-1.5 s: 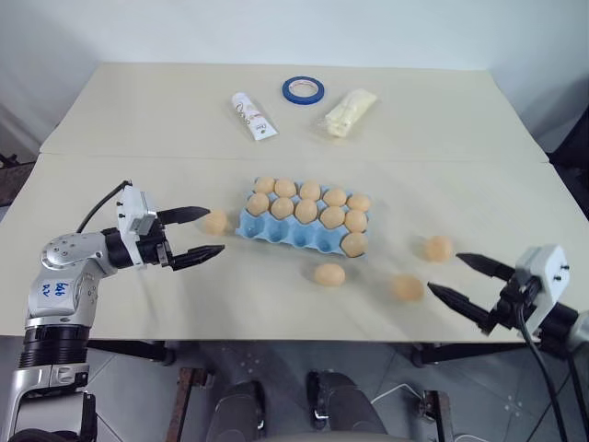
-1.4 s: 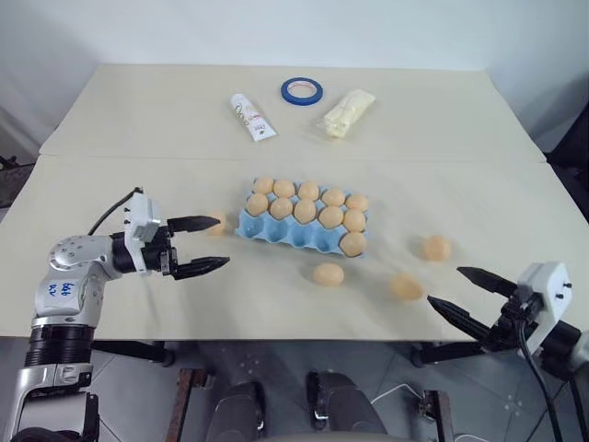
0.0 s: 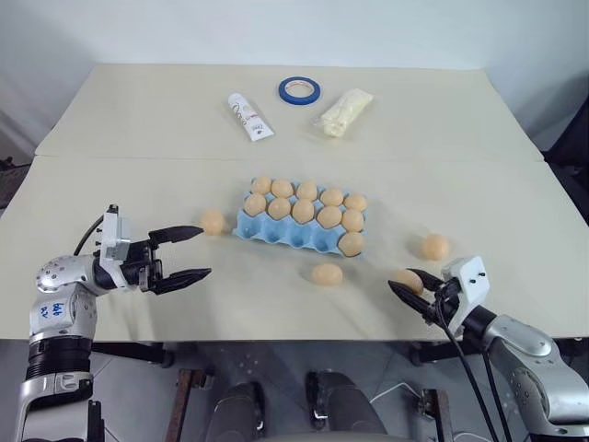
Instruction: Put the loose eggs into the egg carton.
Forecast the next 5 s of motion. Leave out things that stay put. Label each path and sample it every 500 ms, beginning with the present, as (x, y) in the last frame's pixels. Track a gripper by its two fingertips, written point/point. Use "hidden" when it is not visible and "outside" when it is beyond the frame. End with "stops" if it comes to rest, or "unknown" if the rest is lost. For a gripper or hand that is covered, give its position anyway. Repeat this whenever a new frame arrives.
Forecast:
brown egg: (406, 282) (377, 233) (341, 228) (324, 239) (324, 239) (324, 239) (323, 239) (322, 239) (321, 239) hidden (323, 239)
brown egg: (435, 247) hidden (435, 246) (435, 246) (435, 246) (435, 246) (435, 246) (419, 229) (367, 207) (297, 217) (298, 232)
left gripper: (204, 229)/(212, 270) (203, 226)/(212, 266) (203, 223)/(213, 263) (201, 220)/(212, 260) (195, 215)/(207, 255) (190, 215)/(204, 253) (186, 213)/(201, 251) (182, 215)/(198, 253) stops
right gripper: (406, 269)/(387, 281) (378, 221)/(359, 233) (346, 207)/(322, 226) (342, 210)/(314, 237) (407, 228)/(378, 257) (471, 249)/(437, 270) (452, 232)/(421, 247) (426, 219)/(401, 231) (374, 197)/(350, 212) (303, 204)/(283, 226) (325, 206)/(302, 238)

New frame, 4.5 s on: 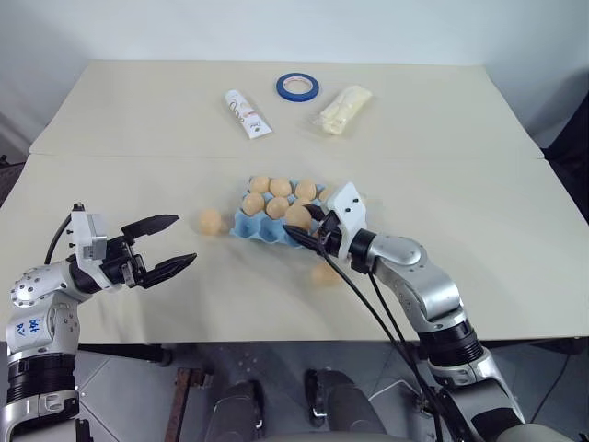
brown egg: (297, 217) (298, 232) (298, 233) (299, 233) (300, 233) (301, 233) (301, 233) (301, 233) (301, 233) hidden hidden
brown egg: (326, 274) (326, 274) (327, 274) (327, 275) (328, 275) (329, 275) (326, 263) (317, 233) (280, 223) (263, 218) (274, 227)
left gripper: (179, 217)/(197, 254) (179, 217)/(196, 254) (173, 218)/(188, 258) (164, 224)/(177, 267) (163, 239)/(175, 281) (163, 254)/(174, 296) (166, 259)/(178, 300) (173, 255)/(190, 296) (174, 262)/(198, 298) stops
right gripper: (303, 204)/(283, 226) (325, 206)/(302, 238) (383, 236)/(366, 271) (401, 270)/(387, 305) (371, 265)/(355, 300) (341, 261)/(324, 294) (326, 249)/(309, 276) (320, 219)/(301, 239) (281, 209)/(265, 228) (262, 203)/(248, 225) (268, 200)/(249, 235)

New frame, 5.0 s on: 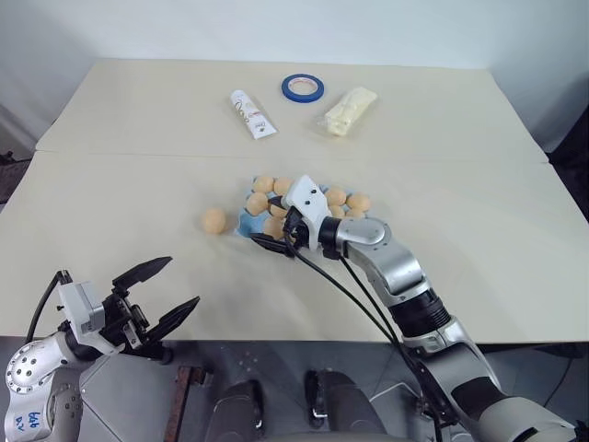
brown egg: (214, 221) (216, 221) (218, 220) (222, 218) (223, 216) (224, 213) (216, 203) (222, 194) (253, 200) (258, 218) (258, 219)
left gripper: (172, 258)/(200, 296) (163, 248)/(193, 284) (152, 237)/(186, 269) (146, 219)/(183, 248) (182, 211)/(213, 234) (211, 205)/(235, 221) (207, 200)/(226, 209) (214, 191)/(233, 201) (246, 191)/(264, 208) (244, 191)/(263, 221) (202, 172)/(227, 202)
right gripper: (268, 200)/(249, 235) (309, 208)/(293, 245) (360, 222)/(347, 260) (402, 232)/(390, 270) (404, 233)/(389, 270) (406, 233)/(387, 270) (406, 230)/(387, 268) (405, 229)/(387, 267) (405, 232)/(387, 268) (414, 229)/(394, 264) (409, 220)/(390, 257)

